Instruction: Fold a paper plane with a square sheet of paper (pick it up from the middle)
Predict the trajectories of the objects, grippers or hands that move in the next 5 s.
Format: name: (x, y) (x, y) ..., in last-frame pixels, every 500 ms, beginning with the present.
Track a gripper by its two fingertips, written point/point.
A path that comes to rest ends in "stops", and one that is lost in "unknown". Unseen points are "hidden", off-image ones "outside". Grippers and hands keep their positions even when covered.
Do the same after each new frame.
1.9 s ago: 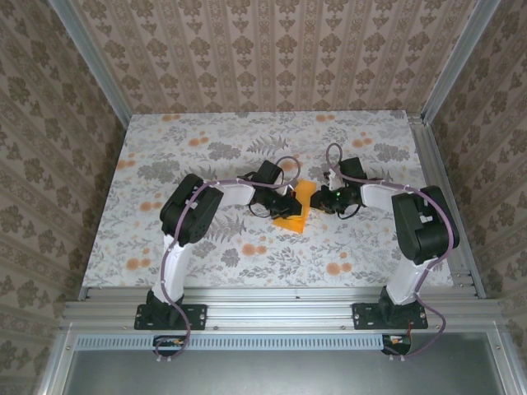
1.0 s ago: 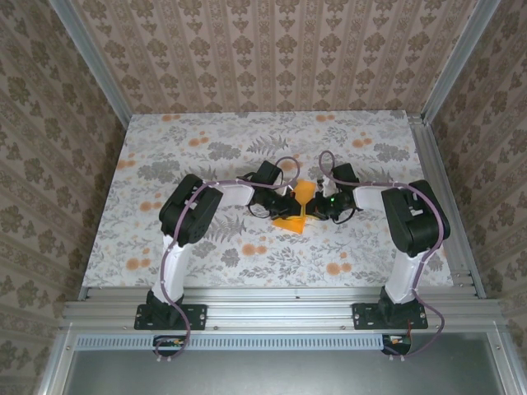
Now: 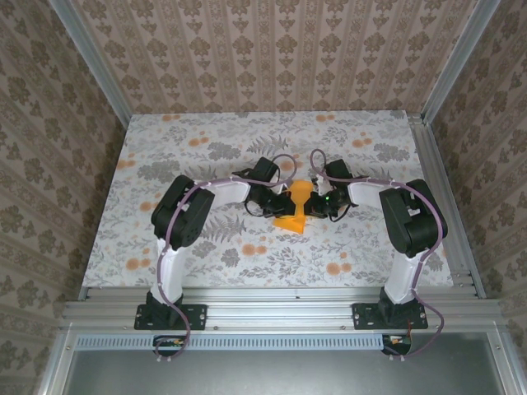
robot's left gripper: (294, 216)/(295, 216) (289, 214)/(290, 214) (287, 211)/(287, 211) (282, 205)/(282, 205) (287, 209)/(289, 209) (293, 217)/(295, 217) (295, 224)/(297, 224) (293, 221)/(295, 221) (287, 213)/(289, 212) stops
robot's right gripper: (304, 214)/(306, 215) (305, 214)/(306, 215) (305, 214)/(306, 215) (305, 214)/(306, 215) (305, 214)/(306, 215) (305, 214)/(306, 215) (305, 215)/(306, 215) (304, 215)/(306, 215) (304, 215)/(307, 215) (306, 218)/(313, 219) (299, 223)/(305, 226)

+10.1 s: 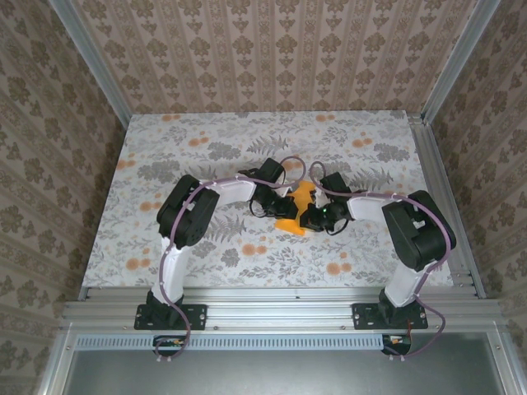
robot's left gripper: (293, 220)/(295, 220) (293, 220)/(295, 220) (293, 220)/(295, 220) (293, 220)/(295, 220) (293, 219)/(294, 219) (288, 213)/(290, 213) (284, 204)/(286, 204) (277, 196)/(281, 195) (272, 204)/(284, 203) (273, 217)/(289, 214) (272, 217)/(286, 213)
robot's right gripper: (299, 227)/(301, 227) (299, 229)/(300, 230) (301, 242)/(303, 243) (295, 228)/(297, 229) (297, 232)/(299, 233) (299, 234)/(300, 235) (299, 235)/(301, 236) (302, 239)/(306, 240) (304, 222)/(313, 224) (299, 221)/(307, 223) (297, 218)/(297, 218)

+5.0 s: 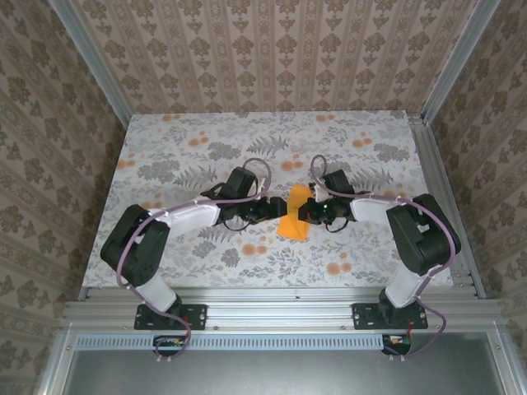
orange paper sheet: (297, 212) (291, 205) (287, 202) (281, 200) (281, 197) (283, 196) (280, 195) (279, 191) (277, 187) (284, 188) (307, 189)
robot's left gripper: (272, 217)/(286, 213) (269, 208)/(282, 200) (271, 200)/(279, 192) (274, 196)/(279, 191) (277, 190)/(278, 189) (275, 190)/(276, 189) (273, 187)/(273, 187) (273, 184)/(273, 184) (268, 186)/(268, 185) (265, 188)/(268, 183) (250, 188)/(258, 179)
robot's right gripper: (297, 218)/(297, 218) (290, 206)/(291, 206) (287, 200)/(288, 201) (284, 199)/(284, 200) (284, 200)/(284, 200) (284, 200)/(286, 202) (289, 203)/(296, 211) (280, 194)/(283, 206) (281, 193)/(282, 200) (284, 197)/(285, 199) (318, 194)/(318, 195)

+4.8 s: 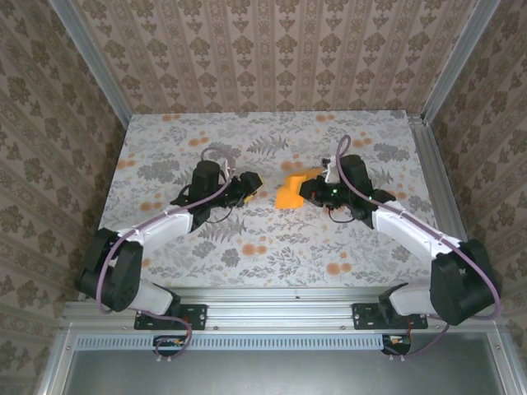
orange paper sheet: (300, 188) (318, 190) (305, 209) (301, 214) (301, 214) (300, 214) (300, 214) (299, 214) (297, 213) stops
robot's left gripper: (255, 191)/(263, 182) (242, 186)/(252, 177) (225, 193)/(237, 183) (242, 206)/(254, 198) (290, 202)/(296, 201) (289, 221)/(292, 221) stops
robot's right gripper: (297, 192)/(298, 192) (329, 204)/(331, 203) (292, 225)/(300, 222) (296, 217)/(310, 218) (318, 229)/(330, 233) (313, 227)/(323, 233) (309, 229)/(319, 235) (304, 224)/(312, 229) (305, 222)/(306, 223) (299, 218)/(299, 218) (294, 217)/(295, 218)

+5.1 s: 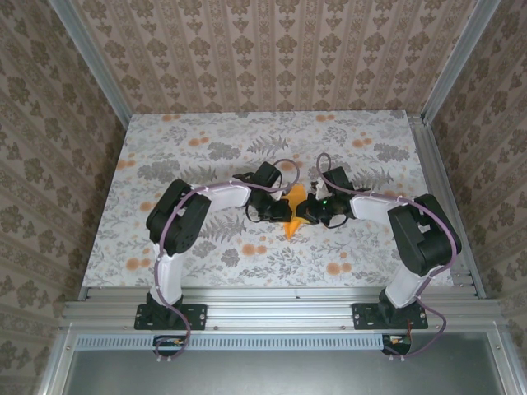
robot's left gripper: (287, 221)/(289, 221) (283, 216)/(285, 216) (281, 212)/(283, 212) (281, 214)/(283, 213) (282, 214)/(284, 214) (282, 214)/(284, 214) (283, 214)/(285, 214) (283, 214)/(285, 214) (283, 214)/(285, 214) (281, 214)/(284, 213) (277, 212)/(280, 212)

